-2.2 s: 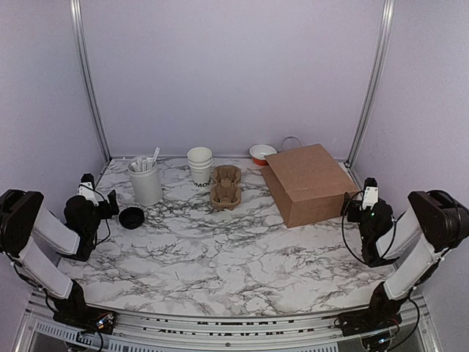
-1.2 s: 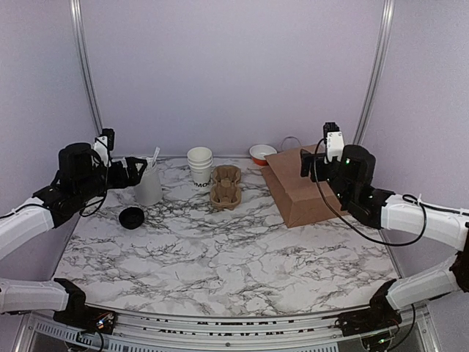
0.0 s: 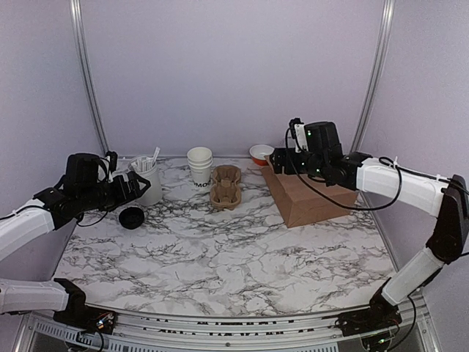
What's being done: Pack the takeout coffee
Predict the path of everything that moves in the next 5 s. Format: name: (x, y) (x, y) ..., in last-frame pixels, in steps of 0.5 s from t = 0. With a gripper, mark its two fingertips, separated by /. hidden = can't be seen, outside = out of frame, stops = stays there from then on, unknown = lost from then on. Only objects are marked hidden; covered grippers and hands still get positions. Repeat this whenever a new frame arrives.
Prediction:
white paper cup: (200, 164) (200, 164) (200, 164) (200, 164) (200, 164) (200, 165) (199, 167) (198, 168) (197, 172) (195, 180) (195, 180)
stack of white paper cups: (200, 169) (200, 169) (200, 169) (200, 169) (200, 169) (200, 169) (199, 172) (198, 174) (197, 179) (196, 187) (196, 187)
robot's right gripper: (270, 158)/(296, 158) (243, 160)/(267, 157) (214, 143)/(229, 143) (207, 155)/(219, 158) (207, 148)/(216, 151) (208, 154)/(217, 157) (210, 156)/(211, 156) (208, 159)/(208, 159) (206, 156)/(206, 156) (203, 166)/(207, 167) (204, 164)/(210, 165)

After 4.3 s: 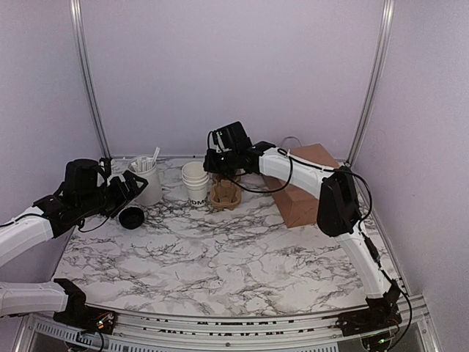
robot's left gripper: (128, 199)/(147, 182) (129, 200)/(147, 183) (130, 201)/(148, 184) (130, 202)/(148, 185) (130, 202)/(148, 186) (130, 203)/(148, 186) (130, 203)/(148, 186) (131, 204)/(149, 187) (152, 209)/(169, 191) (165, 199)/(180, 179) (167, 200)/(182, 180)

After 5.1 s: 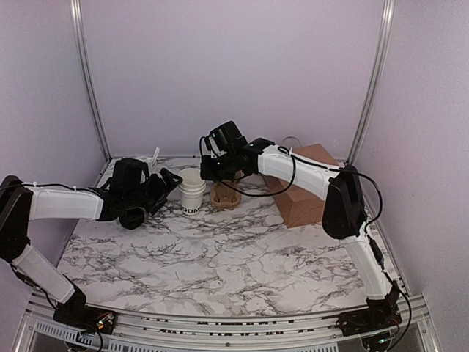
white paper cup: (192, 187) (193, 190) (193, 190) (193, 188) (193, 184) (193, 174) (201, 170) (231, 194) (238, 219) (235, 229) (237, 234)
robot's left gripper: (166, 199)/(181, 180) (166, 203)/(179, 184) (168, 206)/(181, 188) (169, 206)/(182, 188) (169, 209)/(182, 191) (169, 208)/(183, 190) (169, 198)/(184, 180) (161, 185)/(178, 168) (145, 187)/(166, 173) (137, 189)/(160, 176) (136, 191)/(159, 178)
robot's right gripper: (202, 176)/(202, 176) (203, 179)/(204, 179) (204, 179)/(204, 179) (204, 177)/(204, 177) (203, 172)/(203, 172) (203, 161)/(204, 161) (210, 149)/(210, 149) (241, 172)/(241, 172) (248, 208)/(248, 208) (245, 212)/(245, 212) (241, 222)/(249, 220)

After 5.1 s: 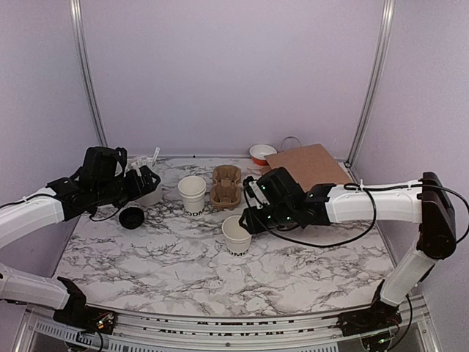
robot's left gripper: (135, 192)/(159, 179) (122, 208)/(146, 195) (106, 221)/(119, 214) (110, 219)/(117, 215) (114, 220)/(119, 218) (117, 219)/(119, 218) (117, 220)/(118, 219) (119, 218)/(119, 218) (118, 213)/(120, 212) (117, 223)/(125, 219) (120, 219)/(123, 218)
robot's right gripper: (240, 223)/(251, 220) (241, 211)/(265, 205) (255, 193)/(279, 189) (259, 194)/(282, 191) (259, 194)/(282, 190) (258, 194)/(281, 191) stops

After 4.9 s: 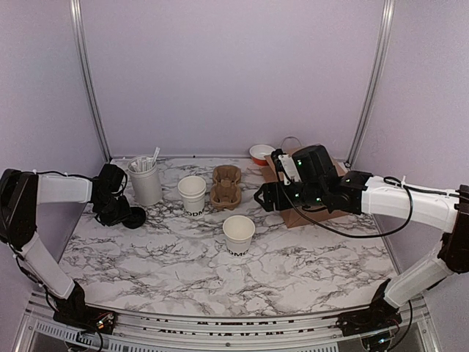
black cup lid: (133, 217) (134, 217) (135, 216) (135, 218) (136, 216) (137, 214) (140, 215) (153, 220) (157, 226) stops
black cup lid: (133, 219) (134, 218) (135, 218) (135, 219) (136, 218) (138, 215) (141, 216) (154, 221) (157, 227) stops
robot's left gripper: (120, 220)/(124, 218) (120, 221)/(124, 219) (121, 218)/(123, 218) (119, 219)/(125, 217) (122, 219)/(125, 218) (124, 217)/(125, 217) (127, 221)/(127, 220) (140, 225)/(141, 225) (143, 229)/(144, 229) stops
robot's right gripper: (256, 196)/(278, 192) (255, 195)/(278, 192) (255, 195)/(277, 192) (253, 197)/(275, 194) (253, 197)/(275, 194) (252, 197)/(274, 194) (226, 200)/(248, 194) (166, 214)/(184, 210) (161, 221)/(176, 220) (161, 224)/(171, 224) (164, 227)/(167, 227)

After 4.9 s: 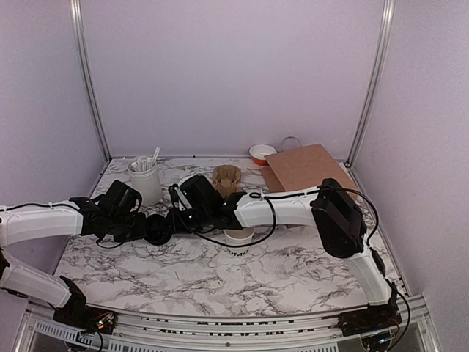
black cup lid: (158, 229) (157, 227) (157, 196) (184, 179) (209, 165) (210, 169) (210, 174) (217, 180) (218, 175) (246, 190) (247, 203)
robot's left gripper: (144, 231)/(145, 231) (139, 230)/(148, 228) (143, 195)/(151, 192) (161, 181)/(168, 177) (179, 168)/(184, 161) (186, 169)/(193, 168) (195, 174)/(200, 176) (200, 181)/(202, 182) (201, 177)/(203, 178) (232, 191)/(233, 193) (236, 207)/(237, 209)
robot's right gripper: (163, 227)/(167, 228) (166, 227)/(168, 227) (167, 195)/(169, 195) (194, 173)/(196, 172) (222, 162)/(225, 161) (222, 164)/(224, 162) (220, 169)/(222, 167) (216, 174)/(225, 168) (231, 169)/(254, 157) (265, 143)/(283, 144) (259, 175)/(279, 171)

